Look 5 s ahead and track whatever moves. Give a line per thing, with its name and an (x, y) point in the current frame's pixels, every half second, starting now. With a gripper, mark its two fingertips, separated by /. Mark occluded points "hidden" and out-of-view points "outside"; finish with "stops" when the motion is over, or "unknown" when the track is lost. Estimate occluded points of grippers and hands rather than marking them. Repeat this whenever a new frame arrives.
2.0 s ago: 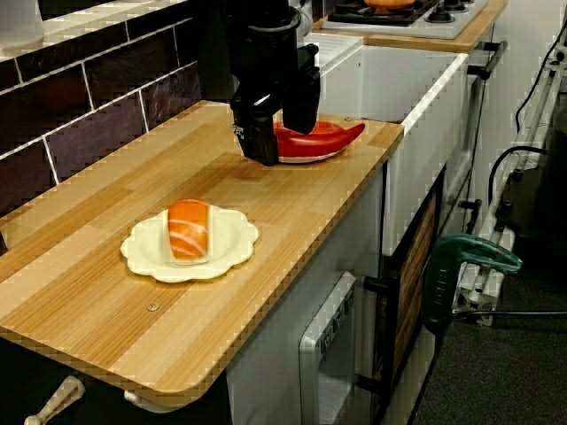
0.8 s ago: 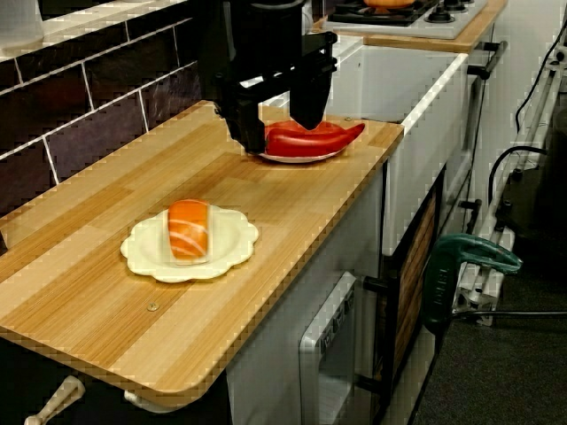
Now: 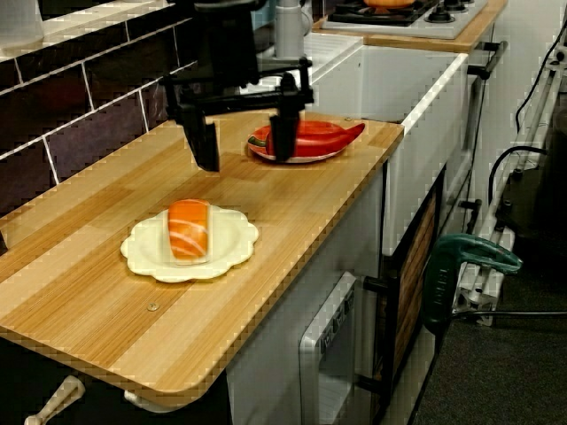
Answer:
salmon sushi piece: (189, 231) (189, 231) (189, 231) (189, 231) (192, 228) (198, 227) (204, 215) (207, 185) (209, 166) (211, 162) (212, 159)
black robot gripper: (210, 169)/(283, 159) (188, 181)/(264, 173) (166, 193)/(245, 186) (150, 206)/(231, 200) (159, 225)/(236, 220) (169, 240)/(237, 233) (177, 236)/(236, 227) (182, 208)/(238, 196) (185, 186)/(240, 175) (186, 177)/(240, 166) (188, 167)/(241, 158)

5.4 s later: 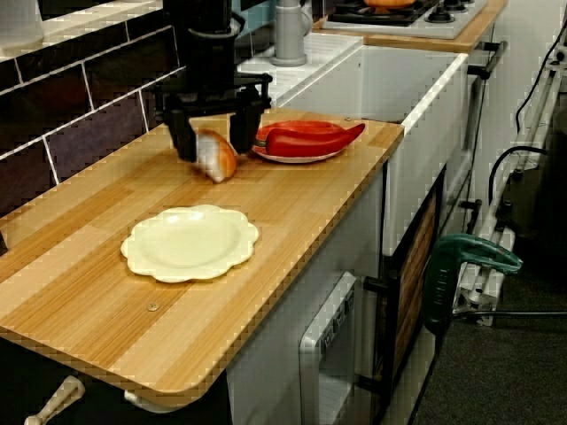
cream scalloped plate: (190, 243) (190, 243) (190, 243) (229, 233) (252, 227) (262, 224) stops
black robot gripper: (189, 159)/(241, 151) (156, 204)/(207, 181) (123, 248)/(173, 211) (154, 246)/(201, 208) (182, 226)/(227, 194) (198, 208)/(242, 182) (216, 188)/(260, 160) (235, 167)/(277, 139) (260, 156)/(295, 126) (287, 146)/(313, 115) (300, 145)/(321, 113)

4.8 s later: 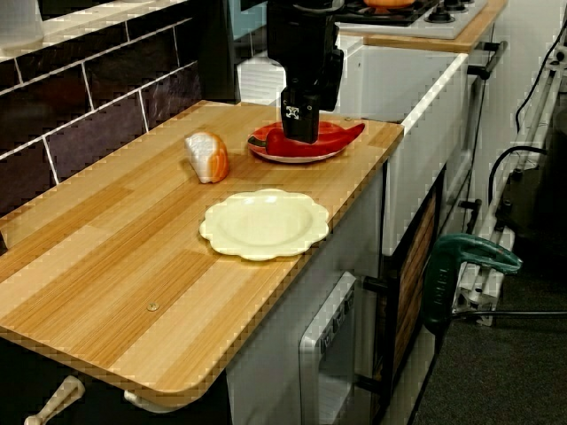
red chili pepper: (306, 142) (306, 142) (306, 142) (307, 142) (307, 143) (313, 127) (319, 112) (312, 122) (306, 131) (299, 141) (304, 148)
round red plate: (298, 142) (298, 142) (298, 142) (303, 140) (309, 138) (315, 137) (322, 136) (321, 140) (320, 145) (319, 149) (320, 151)
black robot gripper: (303, 141)/(324, 109) (295, 151)/(315, 119) (286, 160)/(306, 128) (288, 161)/(306, 131) (290, 161)/(307, 135) (295, 146)/(312, 121) (300, 131)/(318, 107) (295, 140)/(314, 116) (290, 148)/(311, 125) (285, 157)/(307, 134) (284, 164)/(311, 137)

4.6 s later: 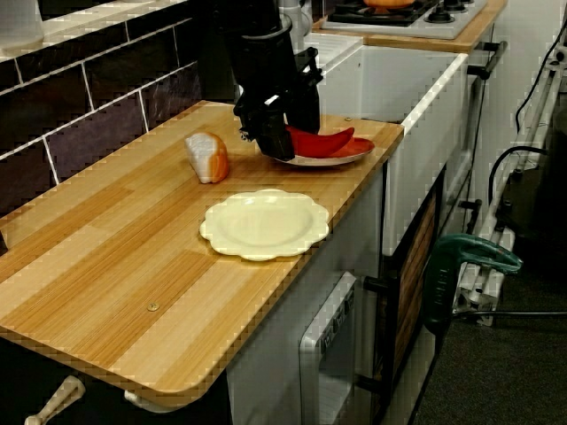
red chili pepper: (298, 143) (305, 150) (311, 155) (314, 154) (315, 152) (317, 152) (319, 152) (320, 153) (321, 154) (313, 134) (298, 102)
black robot gripper: (283, 158)/(307, 135) (284, 166)/(313, 137) (289, 161)/(321, 131) (300, 152)/(331, 123) (310, 151)/(338, 124) (306, 158)/(333, 129) (302, 165)/(328, 135) (302, 168)/(325, 139) (305, 169)/(325, 141) (296, 153)/(316, 126) (279, 126)/(301, 100)

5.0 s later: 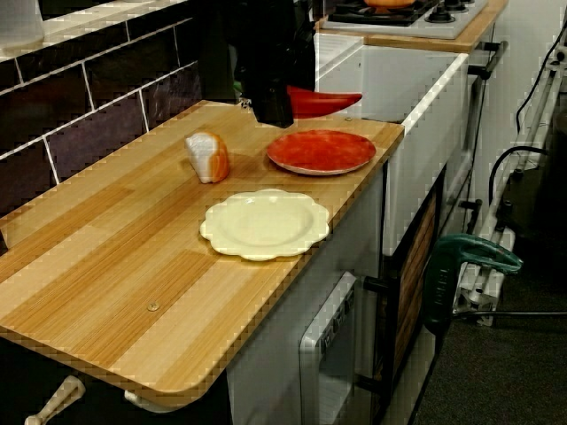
red chili pepper: (298, 102) (293, 133) (289, 165) (284, 196) (280, 205) (276, 208) stops
black robot gripper: (279, 126)/(301, 100) (275, 159)/(298, 130) (271, 192)/(295, 160) (267, 224)/(291, 191) (260, 221)/(289, 184) (253, 209)/(287, 169) (242, 196)/(282, 157) (228, 181)/(273, 149) (214, 166)/(264, 141) (205, 155)/(256, 135) (195, 150)/(247, 133)

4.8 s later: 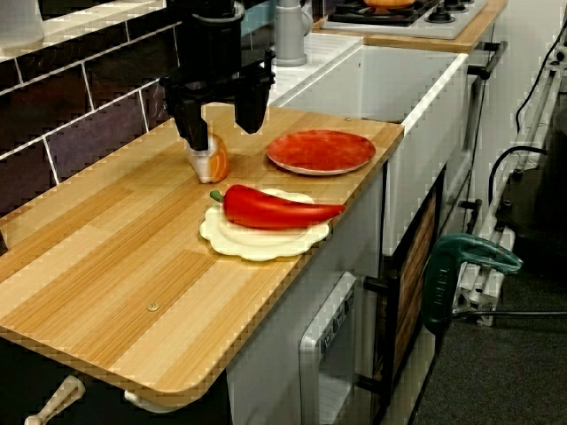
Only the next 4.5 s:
salmon sushi piece: (207, 158) (207, 158) (207, 158) (207, 158) (207, 159) (216, 153) (230, 143) (256, 136) (289, 130) (316, 126)
black robot gripper: (199, 149)/(251, 132) (188, 152)/(241, 135) (181, 156)/(235, 140) (179, 164)/(232, 148) (185, 171)/(231, 156) (197, 168)/(240, 153) (212, 158)/(254, 142) (238, 150)/(279, 135) (271, 144)/(312, 131) (298, 139)/(338, 127)

